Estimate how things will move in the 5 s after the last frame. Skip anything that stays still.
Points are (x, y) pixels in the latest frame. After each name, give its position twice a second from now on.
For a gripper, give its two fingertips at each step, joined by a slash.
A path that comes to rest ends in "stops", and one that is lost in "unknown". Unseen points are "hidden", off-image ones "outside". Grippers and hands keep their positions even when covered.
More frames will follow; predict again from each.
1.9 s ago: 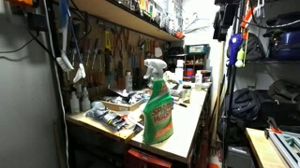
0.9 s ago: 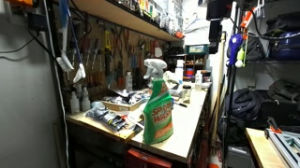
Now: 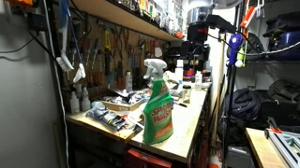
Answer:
white bowl: (155, 108) (155, 108) (155, 108) (155, 108) (155, 108) (155, 108) (155, 108) (154, 106) (159, 94) (163, 86) (167, 82)
gripper: (200, 72)/(188, 71) (188, 84)/(171, 80) (188, 94)/(171, 91) (183, 95)/(166, 91) (179, 104)/(163, 101) (173, 111)/(164, 110) (167, 110)/(166, 110) (167, 108)/(165, 107) (166, 94)/(165, 94) (180, 82)/(179, 82) (182, 73)/(181, 74)

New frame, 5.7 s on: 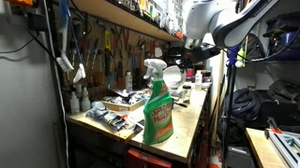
white bowl: (172, 77) (171, 79) (170, 80) (168, 80) (165, 77) (166, 80) (168, 82) (170, 84) (173, 96) (176, 88) (169, 92)
gripper: (183, 72)/(182, 73) (180, 72)/(179, 73) (176, 71)/(175, 71) (173, 72)/(172, 72) (169, 66)/(169, 67) (169, 65)/(169, 66) (171, 71)/(170, 72) (174, 76)/(173, 77) (176, 91)/(175, 91) (180, 85)/(179, 85) (175, 87)/(174, 87)

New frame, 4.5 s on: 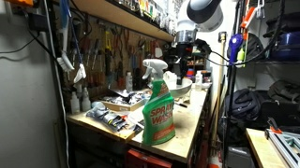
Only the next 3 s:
white bowl: (177, 88) (170, 92) (162, 96) (157, 103) (156, 108) stops
gripper: (180, 85)/(179, 85) (175, 87)/(175, 87) (169, 90)/(168, 90) (166, 98)/(165, 98) (164, 102)/(163, 102) (164, 101)/(159, 101) (165, 93)/(156, 93)

